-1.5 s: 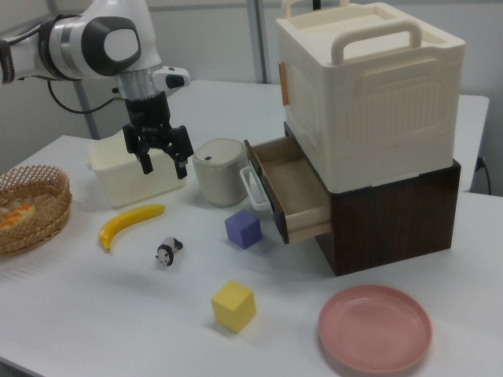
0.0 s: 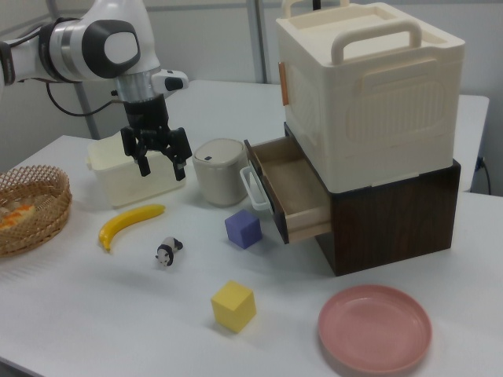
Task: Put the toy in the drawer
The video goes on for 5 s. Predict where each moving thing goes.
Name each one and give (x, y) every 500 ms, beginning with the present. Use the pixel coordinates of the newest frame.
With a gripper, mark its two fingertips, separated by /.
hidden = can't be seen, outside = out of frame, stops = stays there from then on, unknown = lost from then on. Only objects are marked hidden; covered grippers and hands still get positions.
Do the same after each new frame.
toy panda: (169, 251) (169, 251) (169, 251) (169, 251) (169, 251) (171, 238) (177, 203) (183, 168) (228, 153) (268, 155) (284, 174)
gripper: (181, 179)/(149, 176) (173, 181)/(139, 179) (167, 202)/(130, 202) (171, 231)/(136, 232) (174, 250)/(142, 251) (176, 254)/(151, 255) (170, 242)/(156, 243) (183, 171)/(168, 173) (231, 149)/(215, 151) (282, 157)/(267, 159) (299, 184)/(284, 186)

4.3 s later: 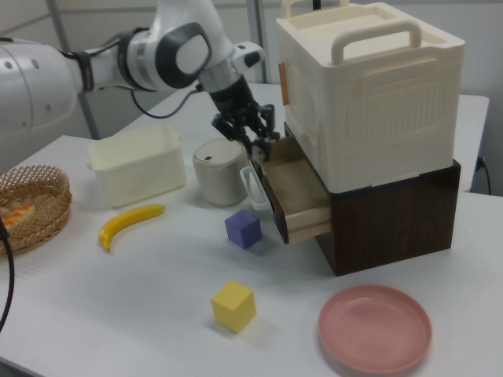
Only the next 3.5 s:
toy panda: (263, 148) (278, 167) (293, 185) stops
gripper: (269, 150)/(254, 152) (293, 174)/(279, 176) (300, 188)/(285, 190) (304, 175)/(275, 178) (264, 137)/(237, 138) (201, 127)/(169, 124) (153, 150)/(119, 143) (168, 157)/(135, 149)

